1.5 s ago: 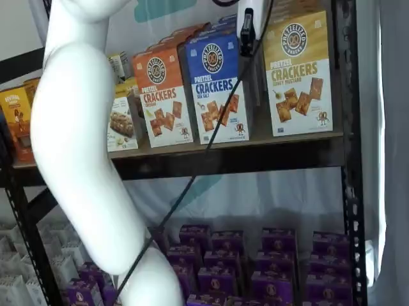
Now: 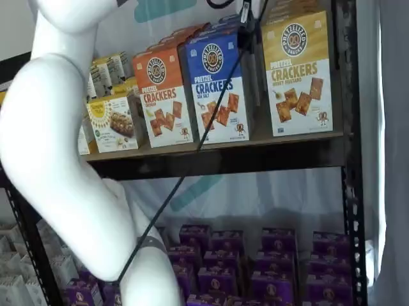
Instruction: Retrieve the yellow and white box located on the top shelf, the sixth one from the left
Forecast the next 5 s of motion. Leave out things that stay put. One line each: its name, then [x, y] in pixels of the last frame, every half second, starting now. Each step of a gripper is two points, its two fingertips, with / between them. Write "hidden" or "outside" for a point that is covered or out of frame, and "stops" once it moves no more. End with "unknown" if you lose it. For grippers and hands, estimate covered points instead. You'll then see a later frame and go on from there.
gripper: [245, 46]/[254, 12] [260, 39]/[265, 4] [273, 39]/[276, 6] [279, 42]/[282, 13] [282, 44]/[284, 19] [285, 43]/[286, 21] [285, 45]/[286, 26] [282, 48]/[284, 29] [282, 47]/[284, 31] [283, 45]/[284, 32] [281, 44]/[282, 31]

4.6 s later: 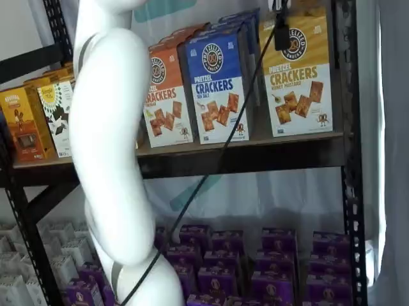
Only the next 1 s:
yellow and white pretzel cracker box: [297, 75] [294, 75] [282, 86]
gripper: [283, 45]/[284, 32] [280, 44]/[281, 31] [268, 51]/[270, 38]

